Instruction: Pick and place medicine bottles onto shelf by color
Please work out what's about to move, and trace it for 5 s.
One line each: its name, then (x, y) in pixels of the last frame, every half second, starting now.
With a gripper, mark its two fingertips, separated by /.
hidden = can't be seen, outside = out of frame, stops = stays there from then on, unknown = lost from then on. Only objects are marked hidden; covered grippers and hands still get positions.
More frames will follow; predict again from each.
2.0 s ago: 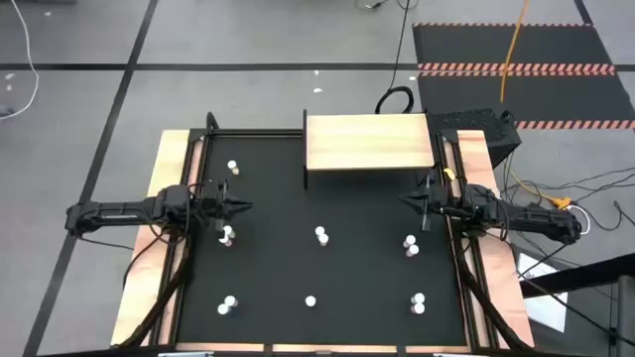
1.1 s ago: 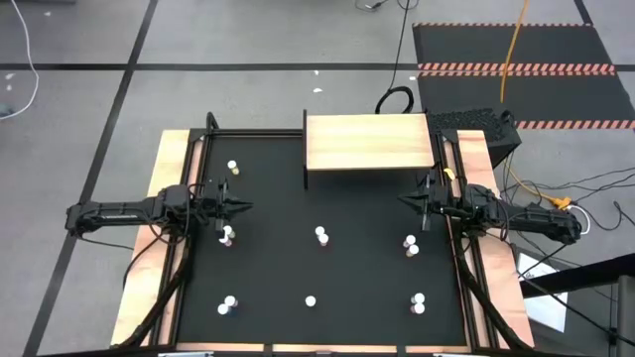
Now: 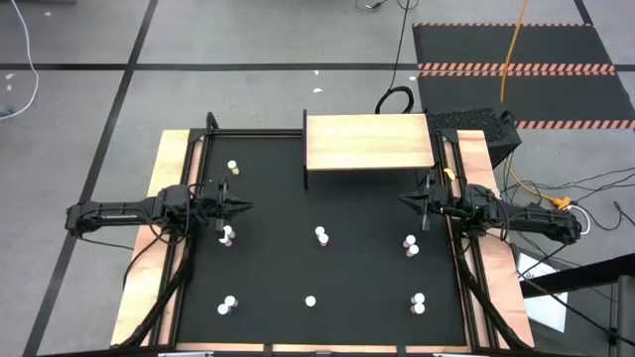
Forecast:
left gripper: (253, 204)/(253, 206) (253, 204)/(253, 206) (245, 184)/(246, 187) (237, 165)/(238, 168) (245, 166)/(246, 168) (254, 143)/(255, 145) (260, 152)/(260, 155) (268, 161)/(269, 165) (277, 160)/(281, 168) (284, 156)/(287, 165) (282, 153)/(286, 163)
right gripper: (398, 196)/(398, 198) (404, 178)/(403, 180) (420, 172)/(418, 174) (437, 165)/(434, 167) (443, 155)/(439, 158) (426, 124)/(422, 132) (380, 121)/(374, 130) (347, 152)/(344, 161) (389, 204)/(386, 215) (408, 244)/(404, 254) (411, 245)/(406, 256)

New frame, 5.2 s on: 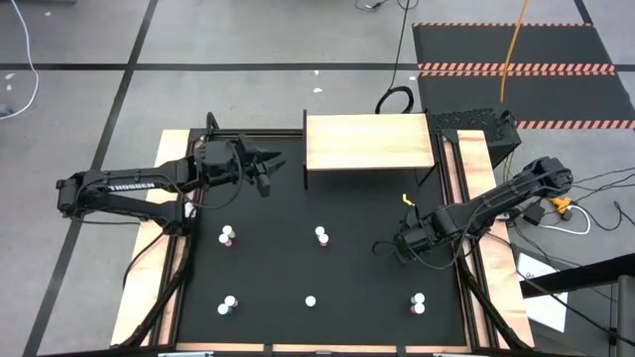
right gripper: (412, 246)/(407, 257) (412, 245)/(407, 256) (412, 245)/(407, 255) (406, 207)/(402, 217) (402, 148)/(395, 154) (413, 116)/(404, 121) (413, 116)/(404, 120) (411, 118)/(402, 122) (411, 119)/(402, 123) (412, 118)/(401, 123) (414, 115)/(398, 120)

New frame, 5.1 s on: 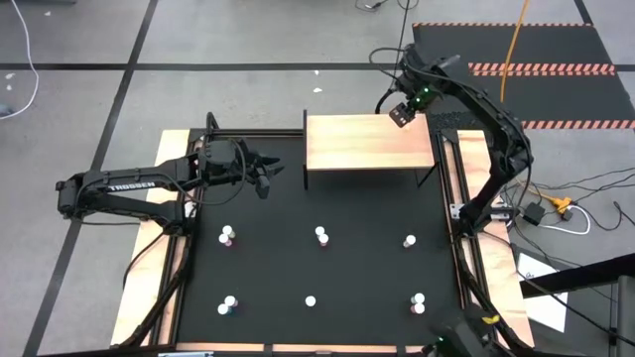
left gripper: (280, 159)/(284, 167) (283, 151)/(288, 158) (286, 157)/(290, 164) (289, 166)/(291, 175) (287, 170)/(290, 177) (265, 164)/(267, 177) (243, 163)/(247, 179) (238, 164)/(245, 178) (233, 164)/(245, 176) stops
right gripper: (415, 114)/(398, 119) (414, 106)/(401, 117) (391, 131)/(383, 146) (386, 187)/(381, 203) (367, 217)/(364, 234) (327, 205)/(327, 224) (309, 192)/(309, 211) (313, 192)/(311, 209) (315, 191)/(312, 208) (316, 190)/(312, 207) (316, 185)/(312, 201)

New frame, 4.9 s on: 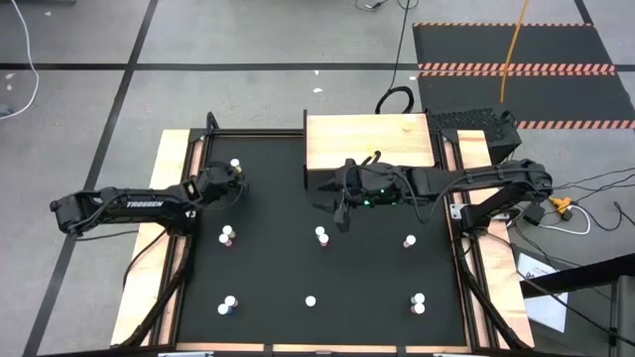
right gripper: (316, 188)/(312, 204) (316, 182)/(312, 198) (318, 179)/(314, 195) (319, 178)/(315, 194) (319, 178)/(315, 194) (319, 178)/(315, 194) (319, 177)/(315, 193) (319, 177)/(315, 192) (320, 171)/(316, 188) (320, 163)/(317, 180) (320, 161)/(317, 177)

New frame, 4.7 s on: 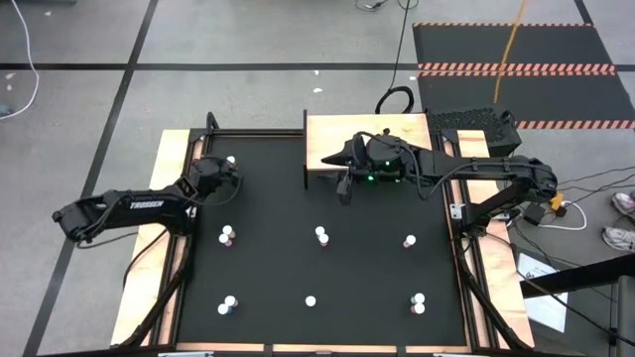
white-capped yellow medicine bottle: (232, 164) (232, 164) (238, 161) (243, 158) (258, 160) (289, 168) (320, 175) (332, 178) (332, 178) (332, 177) (354, 162)
left gripper: (227, 162)/(237, 168) (229, 159)/(237, 168) (235, 157)/(244, 164) (241, 156)/(252, 161) (257, 157)/(267, 162) (288, 164)/(294, 172) (320, 171)/(321, 181) (332, 174)/(332, 184) (332, 174)/(332, 184) (332, 168)/(332, 186) (324, 152)/(326, 180)
right gripper: (320, 161)/(317, 177) (320, 161)/(317, 177) (324, 158)/(321, 173) (328, 155)/(324, 170) (330, 156)/(327, 171) (330, 161)/(327, 177) (330, 166)/(328, 183) (328, 170)/(328, 184) (327, 172)/(327, 182) (327, 170)/(327, 181) (350, 154)/(348, 166)

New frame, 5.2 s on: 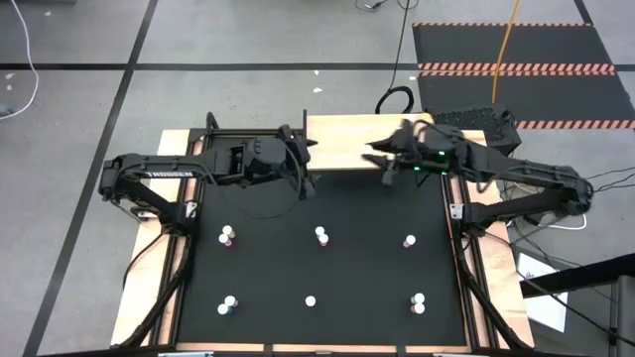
white-capped yellow medicine bottle: (368, 152) (405, 141) (409, 136) stops
left gripper: (319, 143)/(322, 177) (315, 138)/(326, 167) (315, 137)/(325, 166) (315, 137)/(325, 166) (314, 135)/(325, 164) (312, 131)/(324, 159) stops
right gripper: (365, 144)/(361, 156) (408, 135)/(398, 142) (413, 130)/(403, 135) (416, 129)/(406, 134) (417, 128)/(407, 133) (415, 130)/(405, 135) (418, 130)/(408, 136) (419, 125)/(408, 131) (414, 129)/(405, 142) (412, 177)/(406, 201) (415, 226)/(415, 248)

